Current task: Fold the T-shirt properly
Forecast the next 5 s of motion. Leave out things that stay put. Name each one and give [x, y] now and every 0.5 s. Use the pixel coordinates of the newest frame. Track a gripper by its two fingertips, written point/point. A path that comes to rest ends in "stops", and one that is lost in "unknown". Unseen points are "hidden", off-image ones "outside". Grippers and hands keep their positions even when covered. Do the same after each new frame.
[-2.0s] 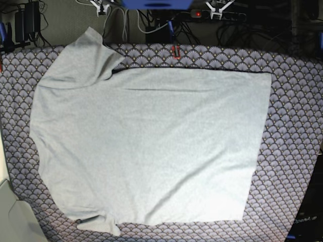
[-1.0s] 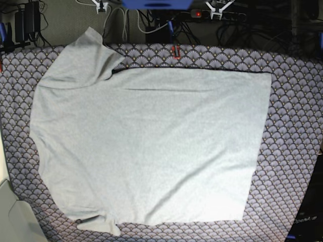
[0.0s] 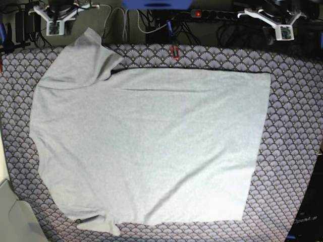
light grey T-shirt: [145, 142] [145, 142] [145, 142] [145, 142] [145, 142] [145, 142] [143, 147] [142, 160] [142, 169] [142, 173] [142, 175]
robot's left gripper: [267, 41]/[267, 41] [293, 57]/[278, 63] [296, 73]/[282, 80] [288, 63]/[276, 72] [277, 79]/[266, 88] [263, 84]/[256, 89] [261, 101]/[260, 101] [260, 139]/[260, 139] [258, 166]/[258, 167] [248, 172]/[248, 173] [259, 188]/[258, 188]
robot's right gripper: [69, 33]/[68, 33] [48, 71]/[38, 67] [58, 66]/[49, 61] [64, 66]/[57, 62] [73, 63]/[72, 63] [73, 63]/[72, 62] [60, 91]/[59, 91] [50, 128]/[49, 128] [57, 154]/[56, 154] [56, 166]/[55, 166] [70, 172]/[69, 172]

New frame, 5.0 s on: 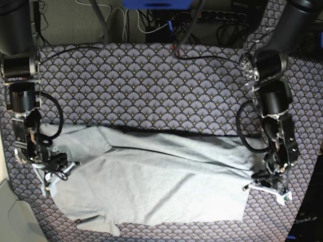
light grey T-shirt: [142, 175] [142, 176] [142, 176] [142, 176] [142, 176] [142, 176] [143, 175] [143, 165] [146, 144] [148, 126] [148, 120]
robot's left gripper: [259, 188]/[258, 188] [255, 177]/[255, 178] [263, 170]/[248, 178] [265, 144]/[250, 151] [268, 135]/[252, 142] [264, 139]/[249, 147] [255, 147]/[254, 147] [257, 136]/[256, 137] [278, 115]/[277, 116] [281, 93]/[280, 93] [280, 81]/[279, 82]
robot's right gripper: [70, 172]/[69, 172] [64, 176]/[63, 176] [68, 175]/[58, 175] [43, 146]/[33, 145] [42, 136]/[33, 134] [42, 135]/[40, 135] [42, 134]/[41, 134] [45, 118]/[43, 118] [37, 99]/[35, 99] [37, 88]/[35, 88] [35, 78]/[34, 78]

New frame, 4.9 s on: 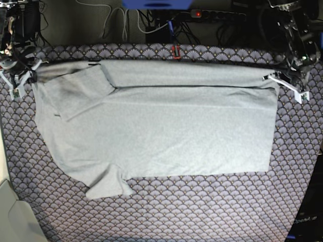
robot's left gripper: [280, 83]/[279, 83] [281, 81]/[280, 81] [288, 80]/[268, 84] [303, 87]/[284, 92] [304, 100]/[284, 106] [299, 148]/[281, 158] [278, 156]/[259, 163] [280, 159]/[261, 165] [283, 157]/[264, 164] [283, 156]/[264, 164] [278, 153]/[260, 161]
robot's right gripper: [35, 79]/[34, 80] [36, 77]/[34, 77] [35, 73]/[30, 74] [30, 73]/[25, 74] [19, 97]/[14, 98] [45, 153]/[40, 154] [57, 167]/[47, 168] [66, 171]/[52, 172] [62, 167]/[49, 167] [64, 158]/[50, 157] [64, 158]/[63, 158]

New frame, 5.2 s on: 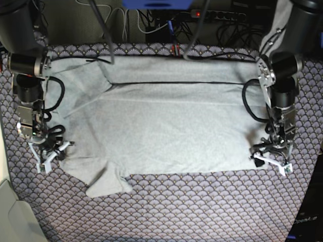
light grey T-shirt: [147, 117] [147, 117] [147, 117] [149, 113] [149, 104] [148, 96] [146, 91] [146, 89] stops
robot's left gripper: [275, 156]/[257, 165] [265, 159]/[250, 163] [259, 161]/[258, 161] [266, 154]/[265, 154] [279, 141]/[278, 141] [277, 127]/[276, 127] [274, 104]/[273, 104] [274, 101]/[273, 101] [276, 100]/[275, 100] [283, 91]/[266, 93] [283, 93]/[266, 95]
robot's right gripper: [64, 157]/[63, 157] [64, 156]/[63, 156] [64, 161]/[63, 161] [50, 154]/[49, 154] [51, 136]/[50, 136] [42, 121]/[41, 121] [43, 100]/[42, 100] [44, 88]/[43, 88] [39, 81]/[38, 81] [44, 77]/[34, 81] [26, 91]/[13, 95]

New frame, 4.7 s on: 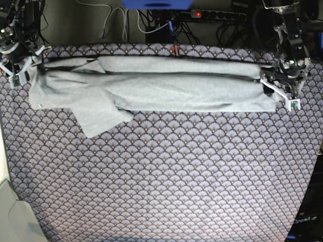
robot's left gripper: [283, 92]/[266, 94] [282, 93]/[265, 95] [281, 94]/[264, 96] [281, 95]/[264, 97] [282, 97]/[265, 99] [283, 101]/[266, 103] [283, 100]/[265, 102] [281, 94]/[264, 97] stops
robot's right gripper: [43, 73]/[30, 78] [57, 117]/[43, 124] [85, 135]/[73, 141] [89, 134]/[77, 137] [97, 129]/[89, 132] [92, 121]/[90, 122] [77, 104]/[75, 105] [62, 91]/[61, 91] [62, 87]/[61, 88] [63, 84]/[62, 85] [69, 83]/[57, 88]

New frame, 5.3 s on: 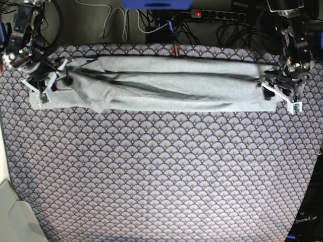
light grey T-shirt: [151, 84] [151, 84] [141, 85] [122, 85] [115, 85] stops
robot's left gripper: [281, 95]/[265, 98] [264, 95]/[263, 96] [231, 109]/[229, 109] [152, 101]/[150, 101] [116, 96]/[114, 95] [133, 103]/[108, 94] [126, 126]/[91, 117] [154, 117]/[121, 114] [123, 107]/[91, 100] [114, 104]/[83, 97] [195, 128]/[167, 133]
robot's right gripper: [70, 83]/[57, 88] [69, 86]/[57, 91] [70, 86]/[57, 91] [70, 86]/[57, 91] [70, 86]/[57, 91] [71, 85]/[59, 91] [73, 84]/[61, 90] [73, 85]/[61, 90] [75, 85]/[63, 91] [77, 85]/[65, 91] [69, 92]/[57, 99]

